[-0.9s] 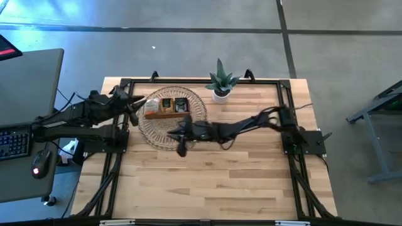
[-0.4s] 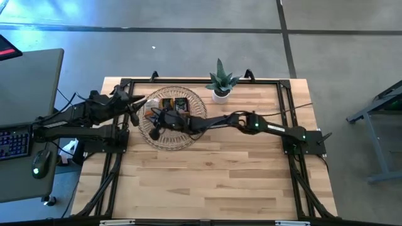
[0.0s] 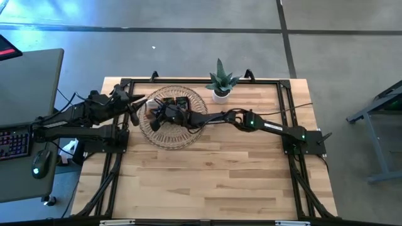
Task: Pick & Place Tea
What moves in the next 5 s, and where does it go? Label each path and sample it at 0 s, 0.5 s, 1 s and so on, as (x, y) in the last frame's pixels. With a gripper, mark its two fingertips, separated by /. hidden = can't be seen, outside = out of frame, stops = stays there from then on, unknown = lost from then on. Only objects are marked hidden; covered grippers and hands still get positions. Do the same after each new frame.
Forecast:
robot's left gripper: (145, 96)/(148, 99) (145, 96)/(147, 99) (146, 101)/(147, 105) (136, 105)/(137, 109) (150, 110)/(151, 114) (152, 112)/(153, 116) stops
robot's right gripper: (151, 110)/(151, 110) (146, 112)/(147, 112) (151, 109)/(151, 109) (177, 120)/(177, 120) (218, 132)/(218, 132) (244, 131)/(244, 131) (247, 137)/(247, 137) (249, 134)/(249, 134) (247, 132)/(247, 131) stops

